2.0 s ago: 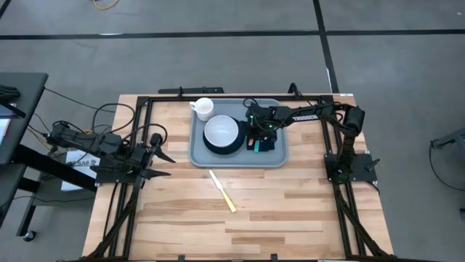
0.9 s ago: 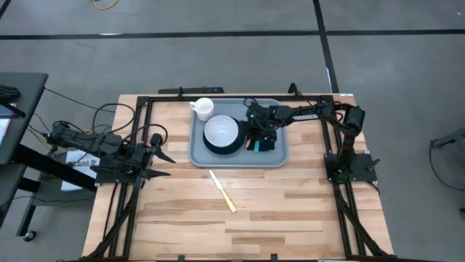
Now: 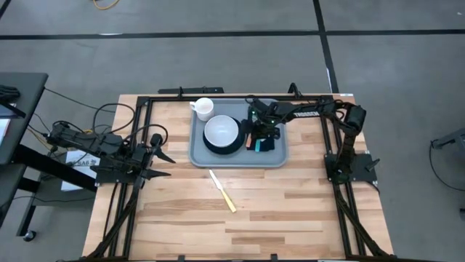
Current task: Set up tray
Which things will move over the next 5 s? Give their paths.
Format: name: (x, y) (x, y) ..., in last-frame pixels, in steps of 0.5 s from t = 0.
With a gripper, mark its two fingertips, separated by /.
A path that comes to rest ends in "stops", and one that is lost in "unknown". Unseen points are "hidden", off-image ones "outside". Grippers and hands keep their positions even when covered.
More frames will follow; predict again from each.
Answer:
yellow-handled knife: (222, 191) (222, 191) (222, 191) (222, 191) (222, 191) (222, 191) (222, 191) (222, 191) (221, 190) (220, 189) (232, 190)
robot's right gripper: (251, 138)/(253, 139) (255, 135)/(257, 135) (239, 165)/(242, 164) (224, 188)/(226, 186) (219, 195)/(221, 193) (217, 189)/(219, 187) (217, 191)/(219, 189) (216, 197)/(221, 190) (221, 199)/(226, 192) (227, 199)/(230, 195) (231, 199)/(232, 198)

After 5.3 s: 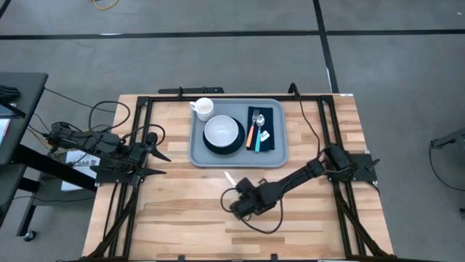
yellow-handled knife: (240, 191) (249, 194) (258, 196) (264, 190) (269, 178) (269, 145) (264, 122) (266, 126) (269, 127) (269, 129) (270, 131)
robot's right gripper: (247, 200)/(248, 198) (266, 205)/(268, 204) (266, 205)/(267, 204) (269, 211)/(271, 210) (274, 199)/(275, 198) (269, 151)/(270, 150) (265, 128)/(267, 128) (266, 132)/(267, 132) (269, 132)/(270, 132) (267, 136)/(269, 136) (268, 138)/(270, 138)

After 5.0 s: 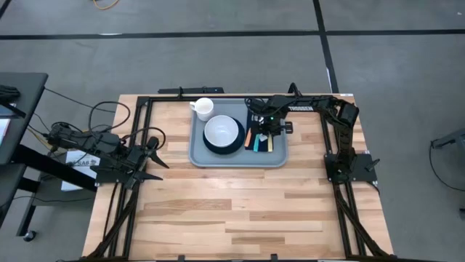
robot's left gripper: (169, 169)/(164, 179) (169, 169)/(164, 179) (169, 169)/(164, 179) (169, 169)/(164, 179) (169, 169)/(164, 179) (172, 163)/(168, 173) (173, 145)/(174, 155) (179, 149)/(180, 158) stops
robot's right gripper: (268, 138)/(270, 138) (268, 138)/(270, 138) (267, 134)/(269, 134) (264, 135)/(266, 135) (263, 135)/(268, 135) (267, 128)/(272, 126) (265, 157)/(268, 151) (274, 164)/(273, 157) (295, 178)/(291, 172) stops

